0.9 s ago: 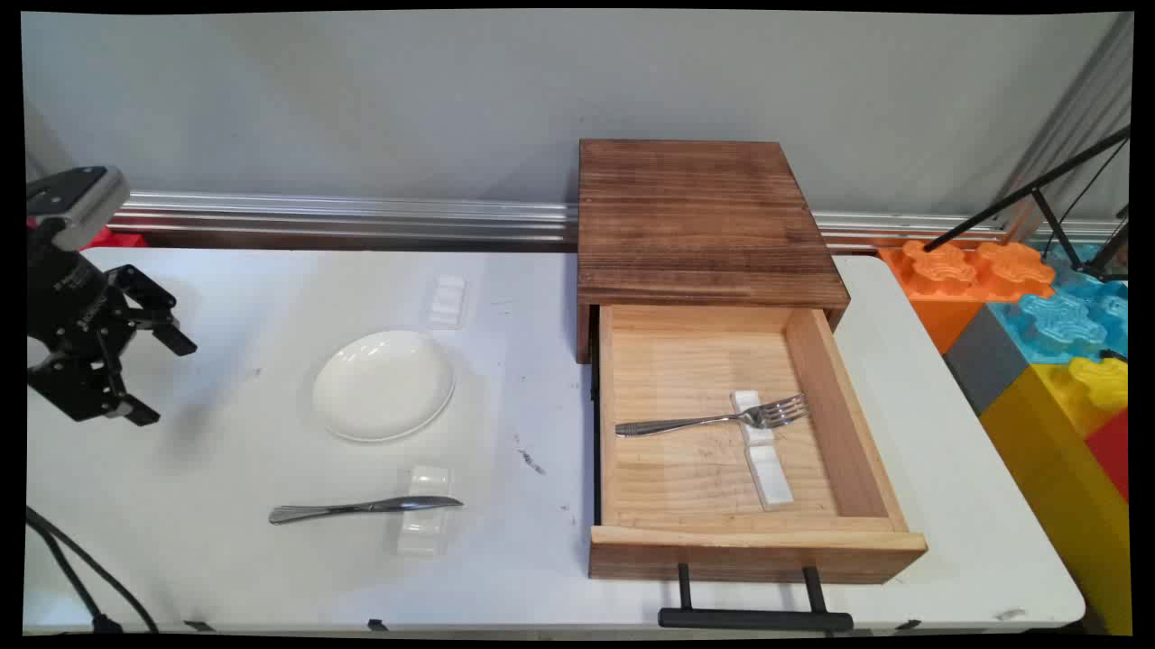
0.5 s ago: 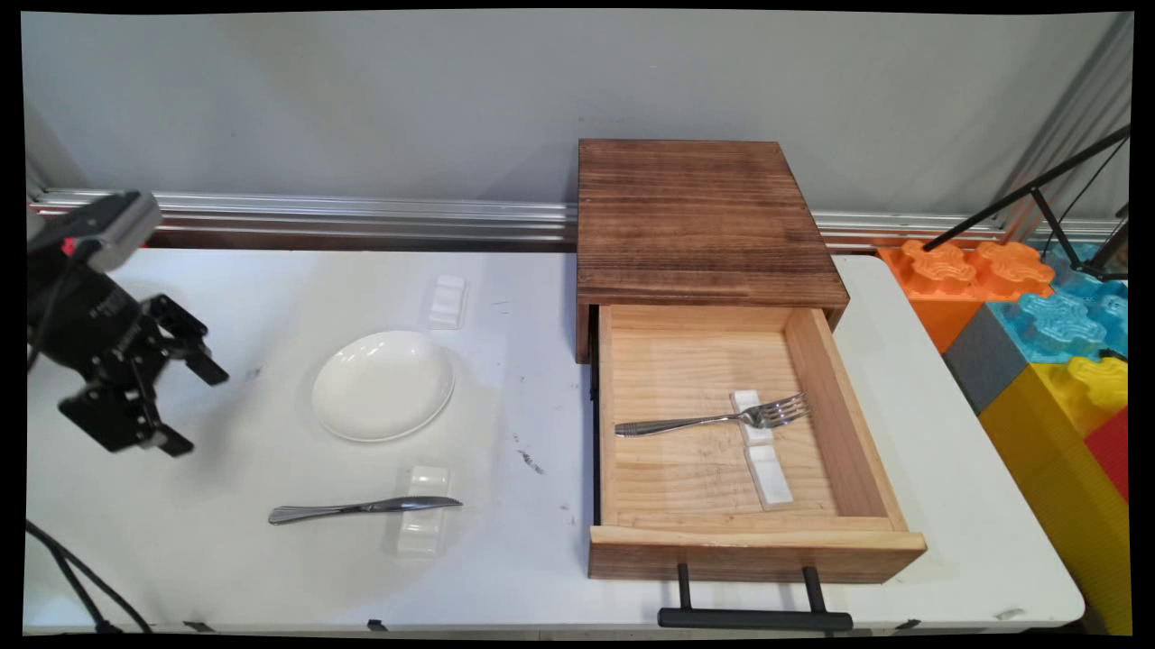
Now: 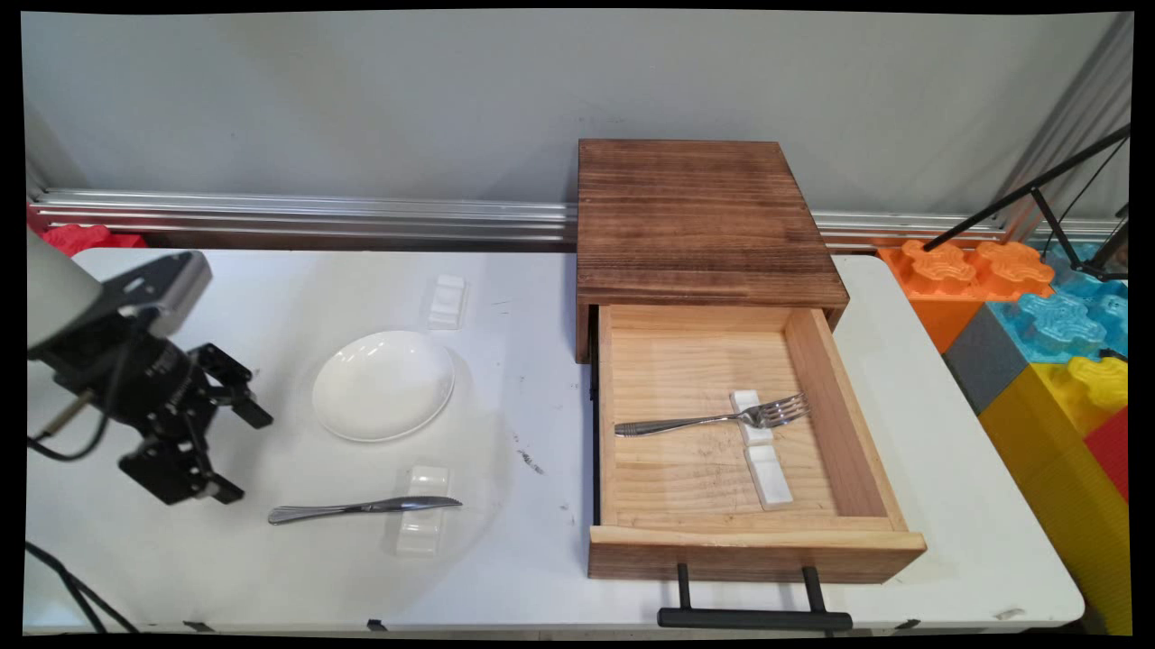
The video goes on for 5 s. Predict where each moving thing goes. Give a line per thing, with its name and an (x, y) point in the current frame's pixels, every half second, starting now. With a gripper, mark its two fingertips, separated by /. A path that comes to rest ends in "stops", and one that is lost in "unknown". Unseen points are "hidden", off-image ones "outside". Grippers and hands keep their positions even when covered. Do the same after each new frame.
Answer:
silver table knife: (365, 508) (365, 508) (365, 508) (365, 508) (365, 508) (366, 503) (370, 493) (374, 483) (409, 447) (451, 404) (497, 366)
black robot gripper: (267, 422)/(238, 496) (309, 439)/(284, 514) (337, 449)/(315, 524) (355, 455)/(337, 531) (368, 462)/(353, 532) (376, 490)/(369, 511) (381, 489)/(375, 499) (385, 480)/(380, 490) (418, 443)/(413, 455) (457, 400)/(454, 412) (500, 362)/(499, 375)

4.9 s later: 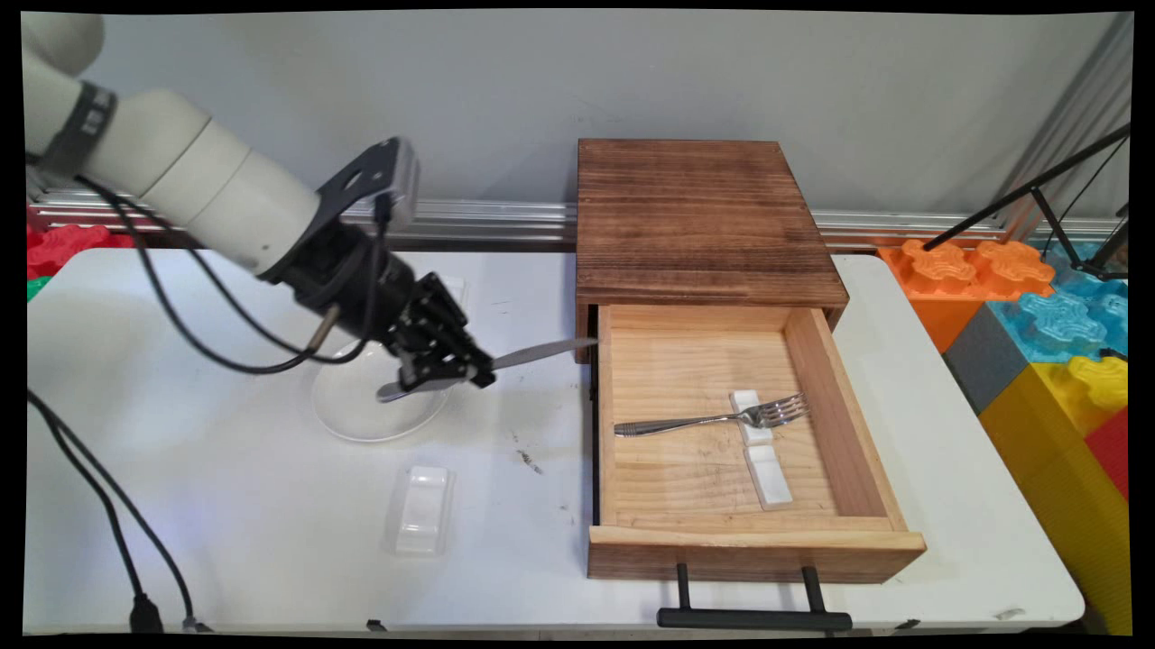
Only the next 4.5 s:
silver table knife: (487, 366) (560, 366) (633, 366) (696, 372) (719, 399) (743, 427) (747, 447) (747, 463) (746, 470) (745, 473)
black robot gripper: (491, 362)/(489, 375) (562, 363)/(561, 376) (633, 364)/(633, 376) (694, 370)/(696, 382) (717, 398)/(719, 409) (739, 425)/(743, 436) (744, 445)/(747, 456) (744, 462)/(747, 472) (744, 468)/(747, 479) (744, 472)/(746, 482)

